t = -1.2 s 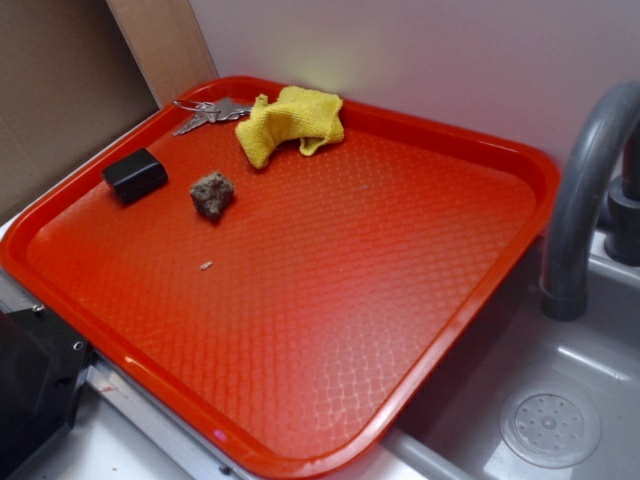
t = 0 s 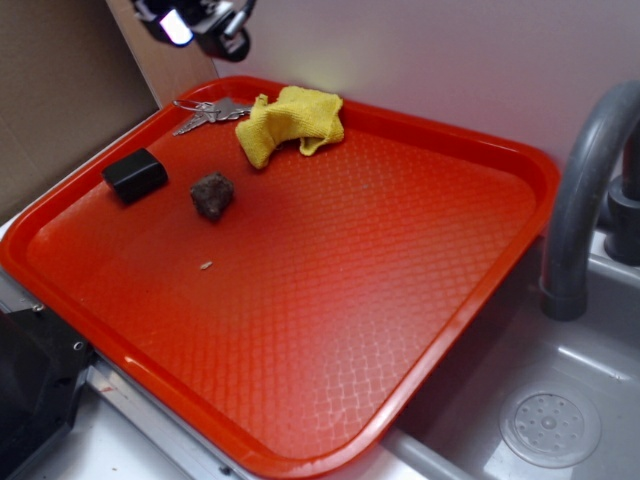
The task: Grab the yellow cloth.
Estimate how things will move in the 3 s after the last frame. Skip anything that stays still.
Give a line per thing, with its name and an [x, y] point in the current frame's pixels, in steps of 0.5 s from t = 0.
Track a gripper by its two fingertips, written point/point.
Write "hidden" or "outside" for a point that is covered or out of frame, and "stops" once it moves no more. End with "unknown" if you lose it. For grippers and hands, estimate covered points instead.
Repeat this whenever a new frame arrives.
yellow cloth: [291, 122] [291, 122] [291, 122] [287, 123] [276, 107] [235, 55] [153, 4]
robot's right gripper: [180, 34]/[224, 44] [200, 31]/[244, 41] [224, 85]/[269, 103] [244, 124]/[276, 144] [251, 121]/[265, 129] [217, 51]/[231, 55] outside

